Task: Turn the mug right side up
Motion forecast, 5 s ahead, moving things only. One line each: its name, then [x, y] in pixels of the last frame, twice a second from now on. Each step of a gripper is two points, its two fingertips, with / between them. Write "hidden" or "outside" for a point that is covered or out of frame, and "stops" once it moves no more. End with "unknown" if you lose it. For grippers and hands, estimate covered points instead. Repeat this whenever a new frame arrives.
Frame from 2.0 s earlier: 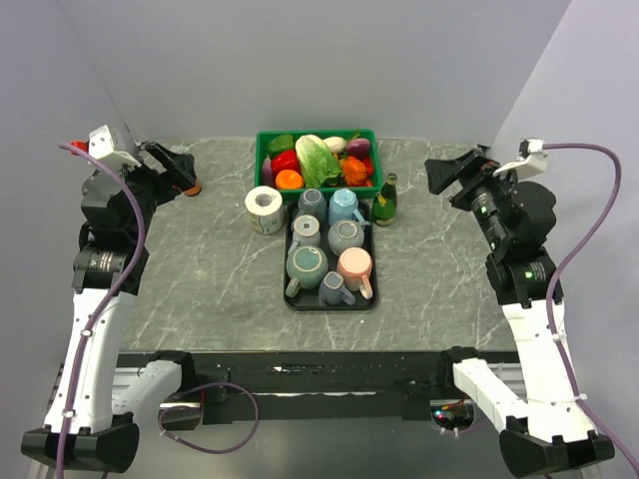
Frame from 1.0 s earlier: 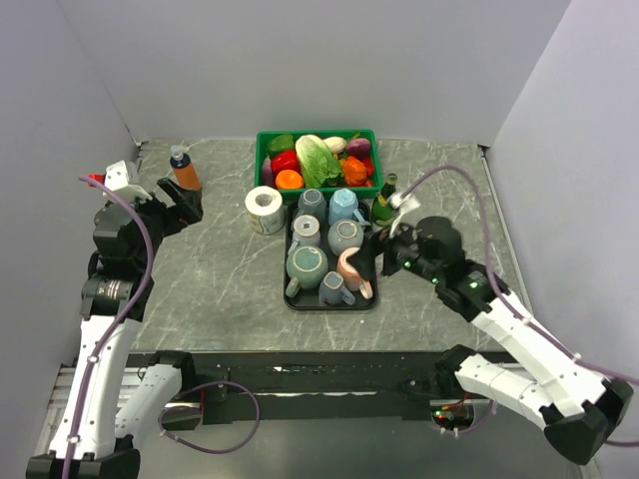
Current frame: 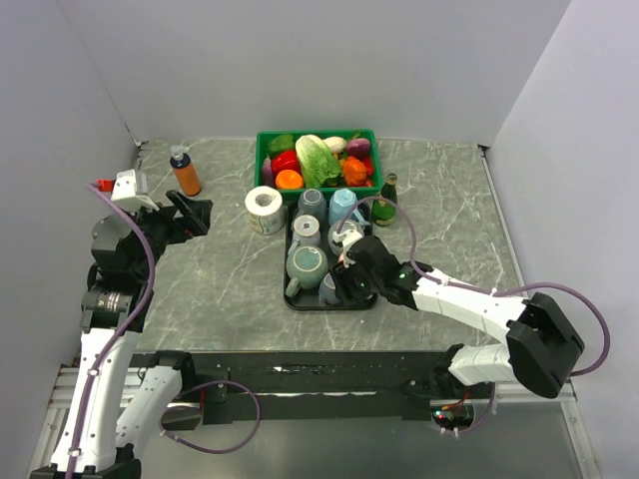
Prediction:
small blue-grey patterned mug: [334, 289] [334, 289] [334, 289] [333, 257] [313, 206] [287, 193] [287, 194] [290, 194] [292, 193] [267, 178] hidden
robot's left gripper: [177, 208]/[210, 201] [177, 211]/[210, 205] [173, 209]/[206, 205] [195, 208]/[223, 211] [255, 236]/[257, 249] [290, 222]/[288, 234] [292, 211]/[290, 218] [298, 215]/[297, 218] [296, 216]/[296, 216] [269, 199]/[270, 199] [193, 228]/[194, 227]
robot's right gripper: [337, 295]/[353, 284] [340, 296]/[346, 292] [342, 296]/[346, 292] [346, 265]/[350, 262] [318, 213]/[322, 210] [296, 208]/[298, 206] [295, 212]/[297, 210] [296, 214]/[299, 212] [297, 216]/[301, 212] [304, 234]/[327, 227] [334, 231]/[362, 231]

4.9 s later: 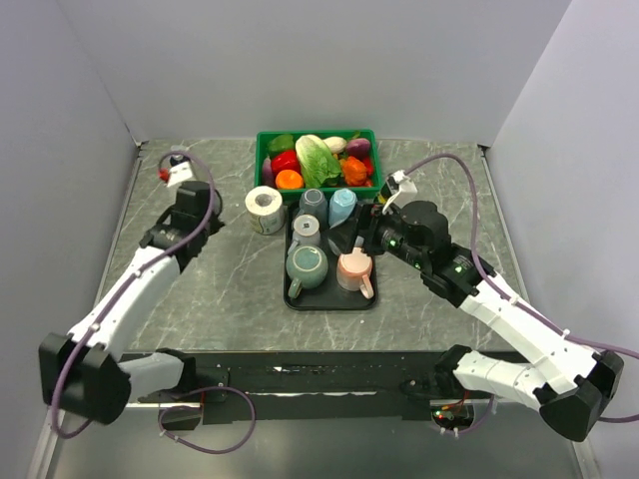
round green mug: [307, 267] [307, 267] [307, 267] [307, 267] [307, 267] [307, 267] [307, 267] [307, 267] [305, 271] [298, 268] [296, 255]
robot's left gripper: [209, 219]/[211, 218] [181, 247]/[182, 247] [179, 256]/[183, 254] [163, 257]/[194, 241] [180, 230]/[212, 215] [190, 226]/[221, 216] [189, 233]/[220, 225] [189, 237]/[220, 230] [190, 237]/[221, 230] [197, 237]/[226, 231] [211, 243]/[237, 238]
robot's right gripper: [329, 231]/[358, 230] [335, 240]/[363, 240] [334, 244]/[361, 244] [334, 248]/[363, 249] [316, 267]/[347, 265] [285, 266]/[319, 271] [292, 279]/[318, 285] [302, 286]/[305, 287] [303, 291]/[310, 292] [302, 283]/[309, 284] [300, 271]/[307, 273]

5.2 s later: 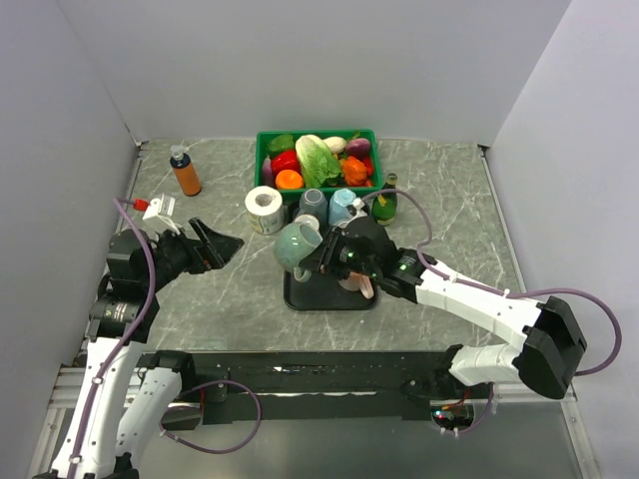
round green mug: [297, 249] [290, 217] [281, 205] [281, 200] [281, 199] [281, 200] [272, 203] [259, 206] [230, 217] hidden hidden
robot's left gripper: [218, 245]/[242, 240] [250, 251]/[259, 248] [285, 247]/[287, 246] [295, 237]/[294, 236] [296, 233]/[295, 232] [295, 234]/[296, 234] [286, 237]/[289, 236] [263, 231]/[268, 230] [230, 236]/[236, 234] [216, 242]/[223, 240] [208, 241]/[214, 239]
robot's right gripper: [301, 263]/[307, 265] [296, 237]/[300, 239] [291, 226]/[292, 228] [292, 227]/[293, 229] [293, 224]/[293, 225] [293, 227]/[294, 229] [290, 232]/[296, 236] [303, 235]/[318, 240] [315, 241]/[336, 247] [327, 239]/[347, 246] [330, 239]/[351, 247]

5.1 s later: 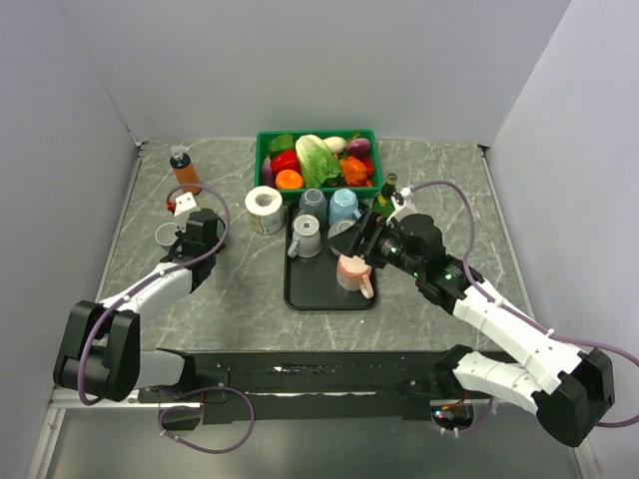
pink mug: [354, 270] [354, 270] [354, 270] [354, 270] [353, 271] [352, 271] [352, 271] [338, 252] [315, 223] [302, 208] [300, 203]
robot's left gripper: [205, 240]/[211, 237] [203, 247]/[218, 238] [197, 249]/[225, 231] [215, 239]/[242, 227] [235, 234]/[259, 230] [238, 236]/[261, 232] [239, 237]/[262, 233] [251, 245]/[269, 242] [291, 256]/[299, 263] [313, 241]/[310, 245] [316, 240]/[312, 241]
robot's right gripper: [330, 239]/[351, 248] [331, 244]/[353, 254] [346, 250]/[376, 257] [350, 270]/[378, 266] [351, 283]/[371, 280] [356, 286]/[360, 285] [356, 286]/[360, 285] [346, 269]/[350, 268] [319, 244]/[322, 242] [307, 233]/[309, 231] [307, 231]/[309, 229]

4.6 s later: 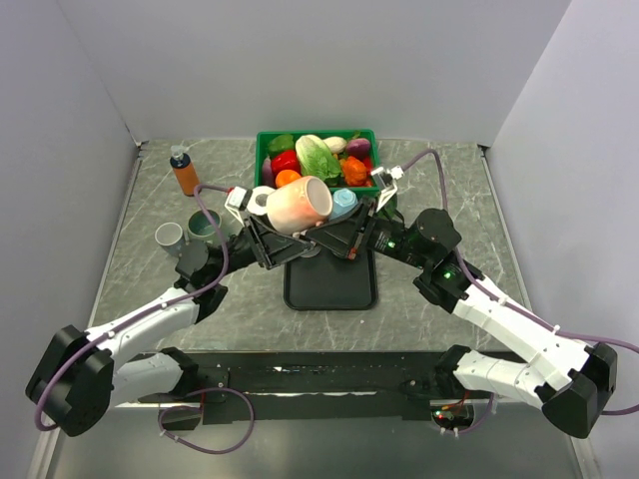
pink mug: [300, 206] [301, 202] [302, 205] [295, 194] [235, 233] hidden hidden hidden hidden hidden hidden
robot's left gripper: [317, 242]/[313, 245] [314, 239]/[311, 240] [310, 242]/[309, 243] [302, 226]/[303, 226] [242, 260]/[246, 258] [182, 274]/[185, 272] [170, 273]/[173, 270] [162, 280]/[164, 277] [160, 277]/[165, 270] [155, 279]/[173, 254] [168, 247]/[193, 225]
robot's right gripper: [307, 232]/[308, 230] [308, 230]/[309, 227] [310, 235]/[311, 233] [308, 245]/[319, 234] [325, 241]/[345, 239] [338, 248]/[360, 250] [339, 254]/[360, 256] [340, 257]/[362, 258] [339, 261]/[363, 264] [340, 261]/[365, 264] [342, 261]/[369, 264]

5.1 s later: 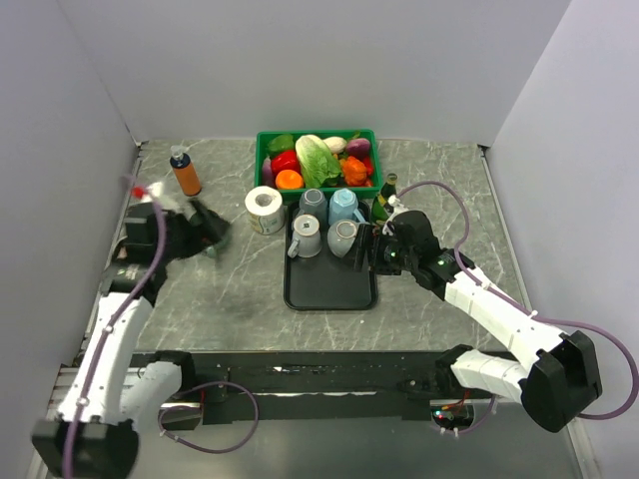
pale grey footed mug: [306, 236] [306, 236] [306, 236] [306, 236] [307, 236] [308, 237] [307, 235] [318, 197] [335, 197] stops
robot's left gripper: [202, 238]/[229, 224] [283, 237]/[313, 243] [291, 236]/[315, 243] [297, 241]/[313, 246] [297, 245]/[311, 250] [302, 248]/[304, 249] [300, 249]/[302, 249] [315, 213]/[316, 213] [332, 216]/[332, 216] [335, 220]/[335, 221] [340, 221]/[340, 221]
robot's right gripper: [342, 261]/[369, 264] [342, 261]/[369, 264] [343, 262]/[370, 265] [343, 263]/[370, 266] [343, 263]/[370, 267] [343, 264]/[370, 267] [341, 264]/[368, 268] [332, 251]/[345, 246] [331, 240]/[338, 231] [337, 228]/[343, 221] [339, 224]/[342, 222]

